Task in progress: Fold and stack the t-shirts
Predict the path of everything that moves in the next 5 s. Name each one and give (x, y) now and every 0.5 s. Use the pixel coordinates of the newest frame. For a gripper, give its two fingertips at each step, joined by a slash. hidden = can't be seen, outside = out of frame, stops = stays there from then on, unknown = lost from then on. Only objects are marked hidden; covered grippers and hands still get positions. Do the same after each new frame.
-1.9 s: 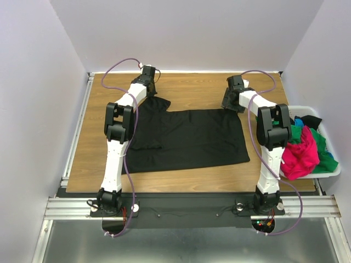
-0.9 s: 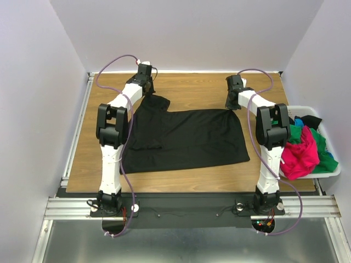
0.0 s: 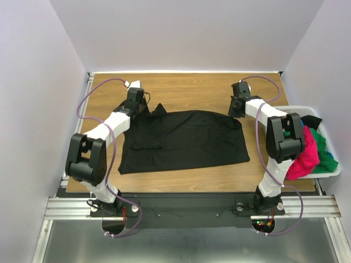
black t-shirt: (182, 140) (183, 144) (184, 146) (184, 147) (184, 147) (184, 147) (183, 145) (184, 138) (174, 135) (167, 134) (166, 134)
left gripper: (146, 115)/(143, 116) (144, 133)/(141, 135) (143, 143)/(140, 145) (143, 150)/(137, 154) (148, 155)/(136, 162) (152, 145)/(137, 156) (156, 131)/(142, 140) (163, 110)/(150, 116) (178, 93)/(163, 97) (183, 87)/(168, 91) (179, 76)/(164, 82)
right gripper: (230, 116)/(234, 117) (231, 118)/(235, 119) (233, 119)/(236, 121) (233, 123)/(238, 124) (231, 128)/(242, 130) (228, 123)/(240, 127) (222, 133)/(235, 135) (215, 143)/(228, 145) (184, 171)/(197, 172) (162, 203)/(177, 199) (163, 207)/(179, 201)

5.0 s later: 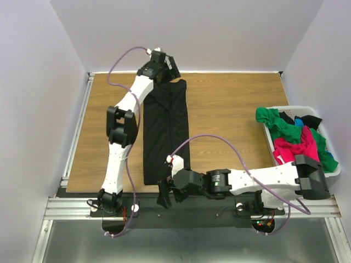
black t-shirt: (166, 134) (166, 134) (166, 134) (166, 134) (167, 134) (167, 133) (167, 130) (166, 120) (166, 115) (166, 113) (166, 112)
left gripper: (179, 76)/(164, 82) (159, 129)/(145, 138) (150, 164)/(136, 175) (148, 178)/(141, 185) (149, 181)/(146, 184) (149, 179)/(146, 182) (149, 169)/(146, 171) (150, 139)/(147, 142) (149, 119)/(147, 121) (150, 112)/(146, 114) (153, 105)/(143, 113)
right gripper: (163, 207)/(179, 201) (181, 181)/(193, 180) (184, 180)/(195, 179) (184, 179)/(195, 179) (183, 180)/(192, 180) (188, 179)/(192, 179) (189, 171)/(192, 172) (185, 139)/(188, 140) (183, 119)/(187, 120) (183, 113)/(186, 114) (181, 110)/(189, 112)

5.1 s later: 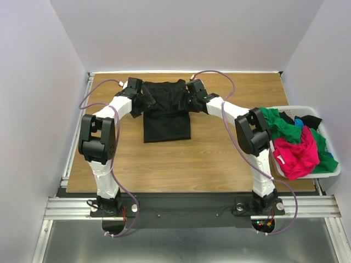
black t-shirt: (166, 112) (166, 112) (166, 112) (166, 112) (167, 113) (171, 122) (177, 130) (177, 124) (176, 122) (177, 118) (179, 117)
left gripper: (154, 104)/(142, 113) (148, 127)/(135, 138) (147, 138)/(141, 143) (147, 139)/(144, 143) (146, 141)/(144, 143) (150, 147)/(148, 150) (154, 145)/(152, 147) (152, 122)/(150, 125) (151, 110)/(149, 112) (156, 103)/(154, 105) (161, 102)/(155, 106)
right gripper: (180, 109)/(190, 111) (187, 122)/(197, 123) (188, 133)/(196, 135) (189, 135)/(195, 136) (191, 138)/(194, 138) (197, 143)/(200, 145) (201, 139)/(204, 141) (200, 116)/(202, 118) (197, 105)/(200, 107) (200, 103)/(202, 105) (200, 104)/(206, 107)

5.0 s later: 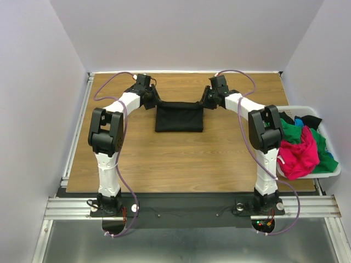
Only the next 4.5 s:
black t-shirt: (179, 117) (179, 116) (179, 116) (179, 116) (179, 115) (150, 105) (127, 93) (113, 90) (107, 90) (107, 90)
left gripper: (161, 102)/(155, 106) (161, 103)/(149, 108) (161, 111)/(151, 114) (161, 111)/(155, 114) (161, 110)/(159, 112) (139, 95)/(137, 96) (117, 84)/(114, 84) (106, 83)/(101, 83) (107, 84)/(85, 86) (171, 108)/(152, 112)
right gripper: (200, 104)/(206, 107) (198, 102)/(211, 105) (190, 99)/(203, 103) (185, 93)/(199, 96) (190, 100)/(203, 103) (208, 107)/(222, 110) (217, 119)/(230, 123) (218, 121)/(230, 124) (220, 122)/(233, 126) (227, 130)/(240, 135)

